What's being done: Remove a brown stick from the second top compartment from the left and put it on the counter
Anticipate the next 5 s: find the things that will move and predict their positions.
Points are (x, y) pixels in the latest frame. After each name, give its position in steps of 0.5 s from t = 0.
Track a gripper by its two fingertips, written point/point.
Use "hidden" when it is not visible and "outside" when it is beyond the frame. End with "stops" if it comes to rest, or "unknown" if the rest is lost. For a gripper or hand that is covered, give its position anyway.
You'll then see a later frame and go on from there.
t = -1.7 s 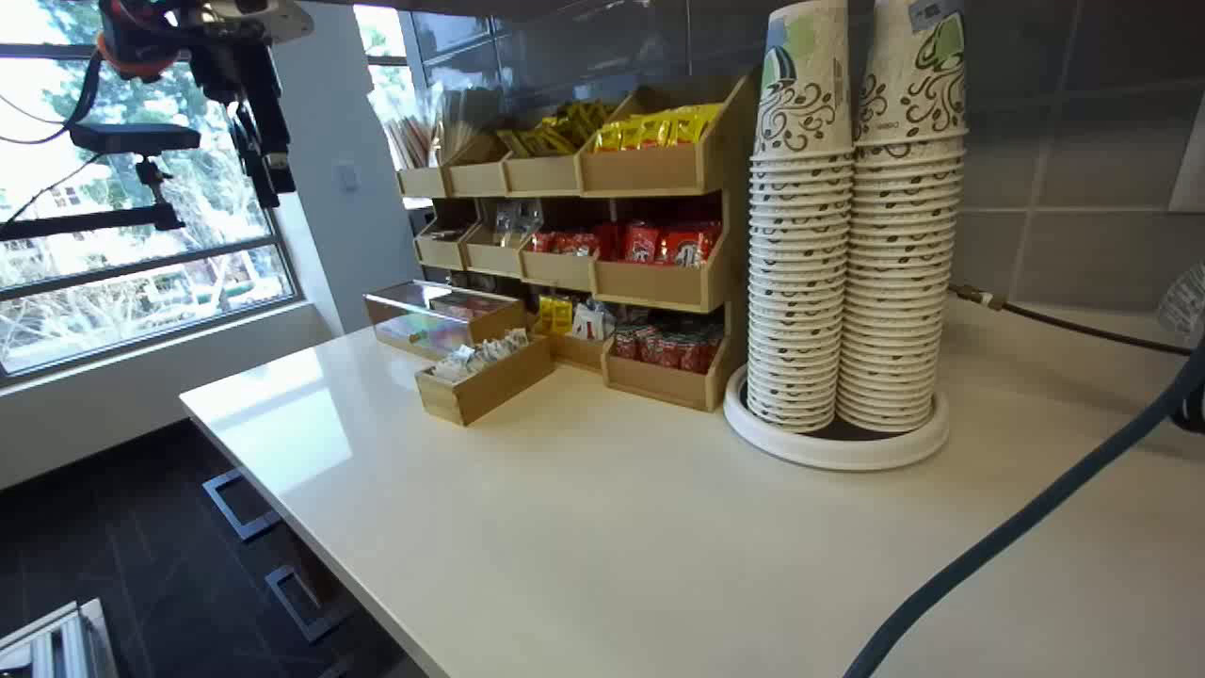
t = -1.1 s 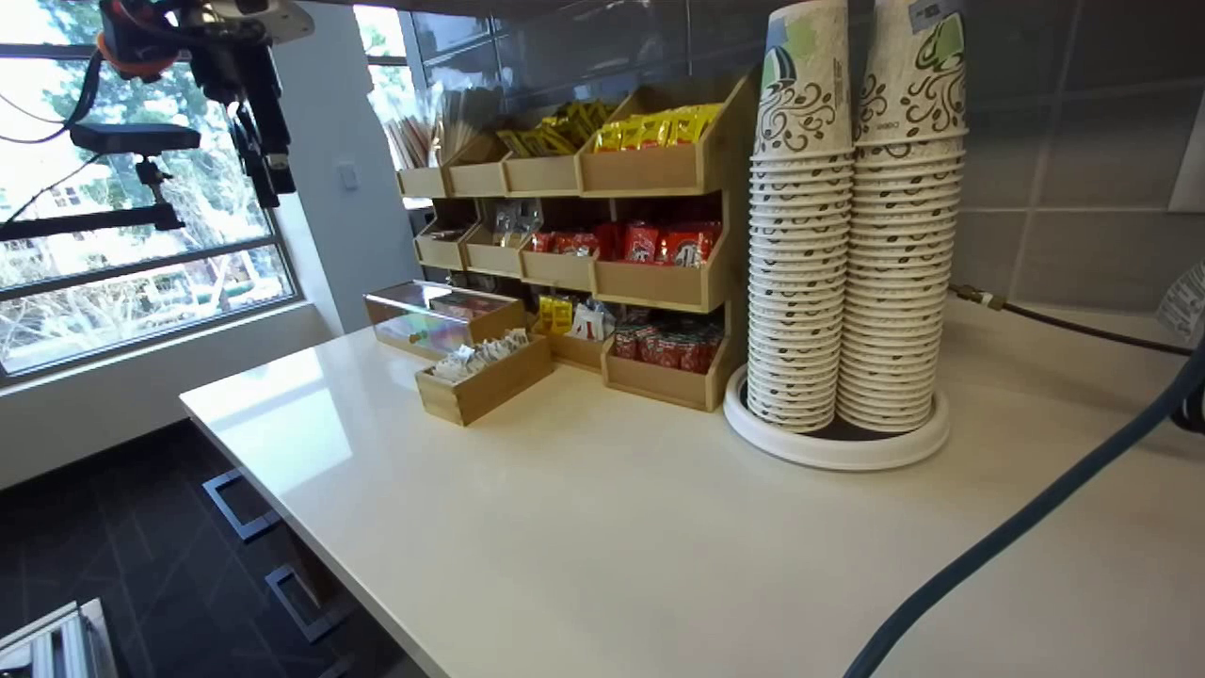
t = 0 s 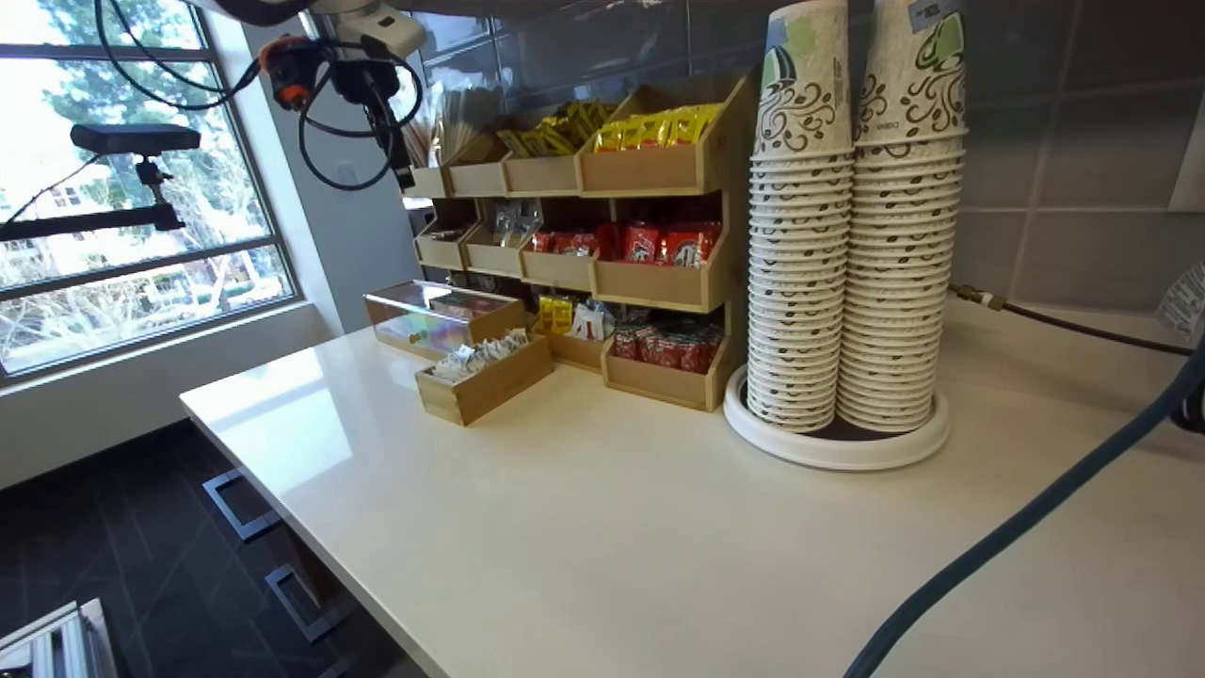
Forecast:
gripper: (409, 187)/(396, 158) (418, 178)/(409, 142) (437, 175)/(429, 137) (444, 179)/(441, 136) (450, 163)/(454, 115) (458, 152)/(464, 100) (473, 150)/(473, 97) (494, 156)/(490, 105) (507, 153)/(502, 108) (516, 156)/(514, 134) (518, 146)/(518, 146)

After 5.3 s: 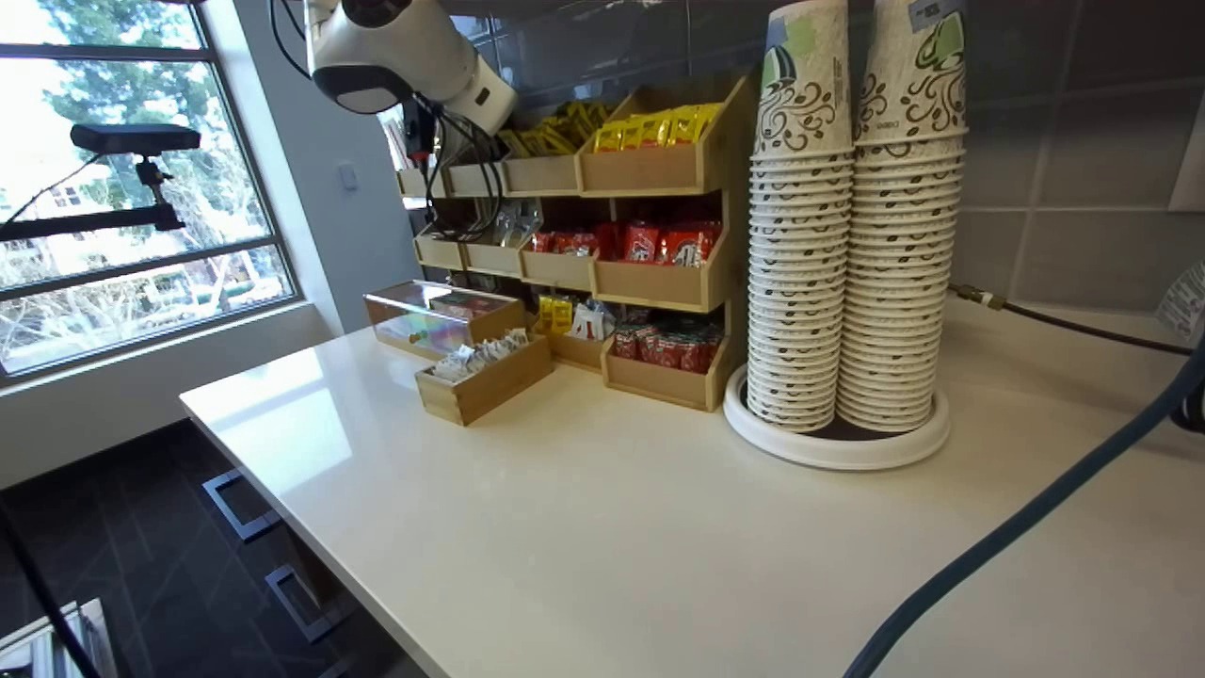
gripper: (520, 148)/(520, 144) (520, 157)/(515, 129) (512, 156)/(500, 109) (503, 144)/(488, 100) (504, 159)/(487, 121) (501, 159)/(484, 123) (491, 161)/(475, 126) (491, 167)/(478, 132) (494, 163)/(482, 128) (501, 165)/(491, 134) (506, 167)/(497, 137)

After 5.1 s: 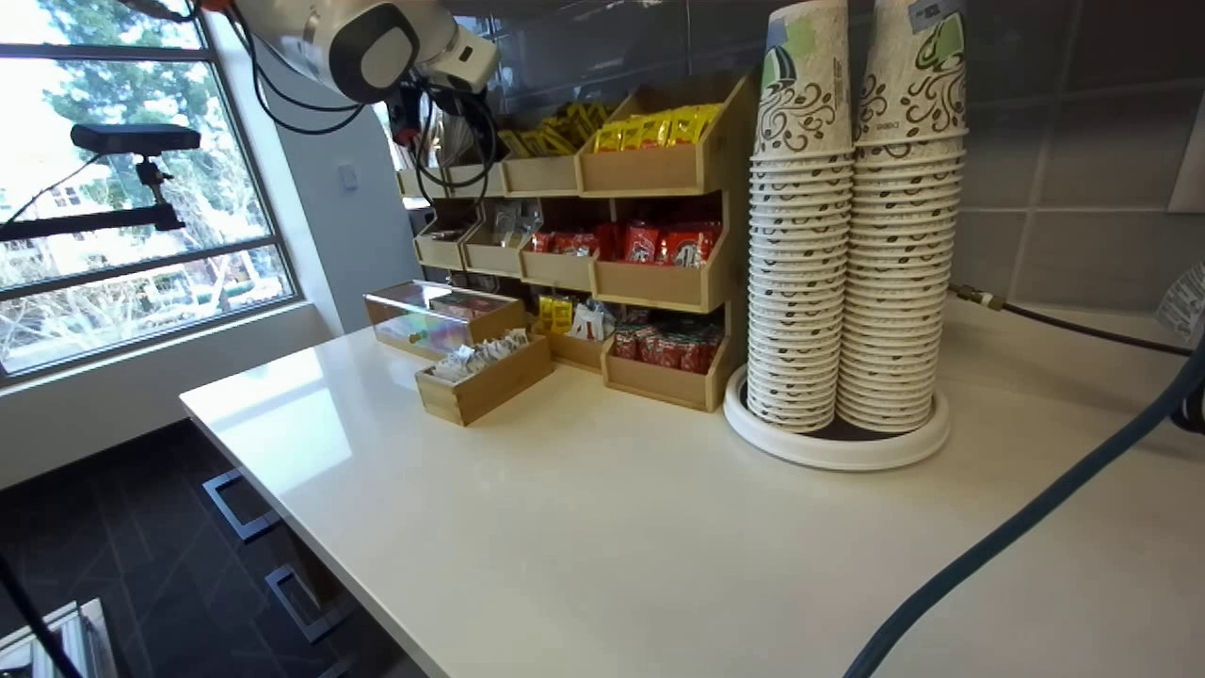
thin brown stick: (523, 143) (523, 143) (523, 143) (523, 143) (523, 143) (523, 143) (523, 143) (523, 143) (525, 144) (522, 129) (505, 123)
gripper: (507, 167)/(497, 138) (509, 168)/(502, 146) (510, 164)/(505, 149) (511, 156)/(509, 151) (513, 158)/(510, 148) (516, 164)/(510, 141) (521, 158)/(520, 151) (526, 163)/(525, 156) (526, 161)/(525, 159) (523, 140)/(523, 138) (509, 133)/(509, 131)

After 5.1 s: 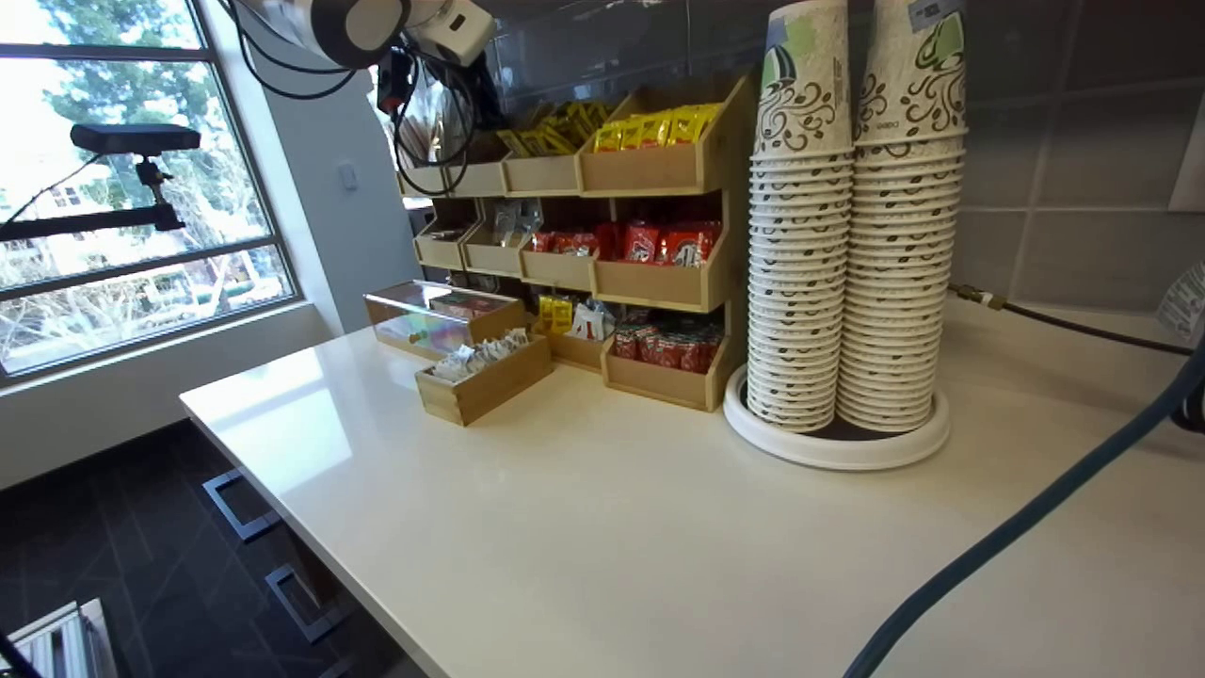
thin brown stick: (503, 122) (472, 131) (442, 139) (419, 149) (395, 158) (391, 194) (399, 261) (414, 320) (433, 373) (452, 426) (459, 452)
gripper: (506, 135)/(506, 133) (477, 137)/(477, 135) (444, 145)/(444, 143) (411, 144)/(411, 142) (394, 158)/(394, 156) (395, 201)/(396, 199) (403, 267)/(404, 265) (426, 332)/(427, 330) (451, 390)/(451, 388) (460, 435)/(461, 433) (458, 470)/(465, 452)

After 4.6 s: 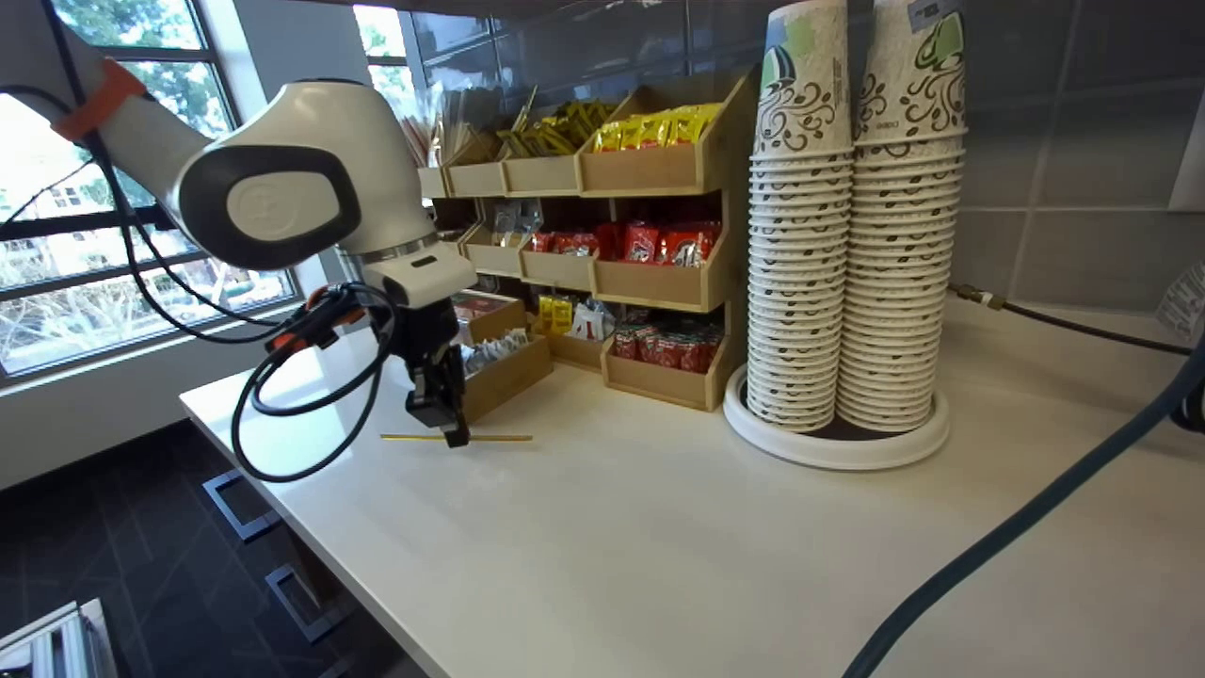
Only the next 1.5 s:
thin brown stick: (456, 437) (459, 456) stops
gripper: (460, 445)/(461, 442) (458, 472)/(467, 449) (444, 450)/(464, 406) (402, 418)/(431, 376)

